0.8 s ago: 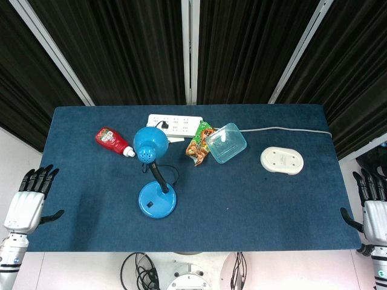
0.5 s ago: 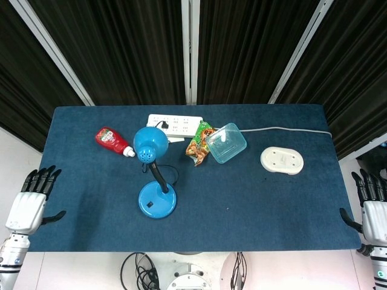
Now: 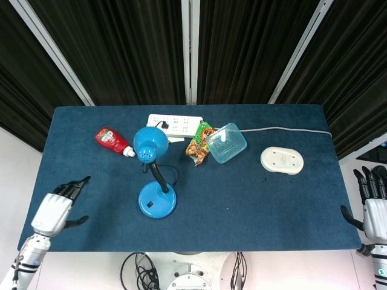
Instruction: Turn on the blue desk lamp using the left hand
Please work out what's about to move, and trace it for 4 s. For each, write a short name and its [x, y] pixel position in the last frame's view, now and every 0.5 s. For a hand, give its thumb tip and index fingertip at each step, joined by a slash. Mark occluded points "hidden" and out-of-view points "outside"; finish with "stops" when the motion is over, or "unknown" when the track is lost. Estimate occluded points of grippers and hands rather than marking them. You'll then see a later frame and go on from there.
left robot hand: [87, 217]/[90, 177] [116, 226]/[128, 195] [133, 229]/[151, 205] [132, 226]/[151, 205] [132, 226]/[151, 205] [132, 227]/[151, 205] [132, 227]/[151, 205] [127, 220]/[139, 202] [122, 214]/[129, 200]

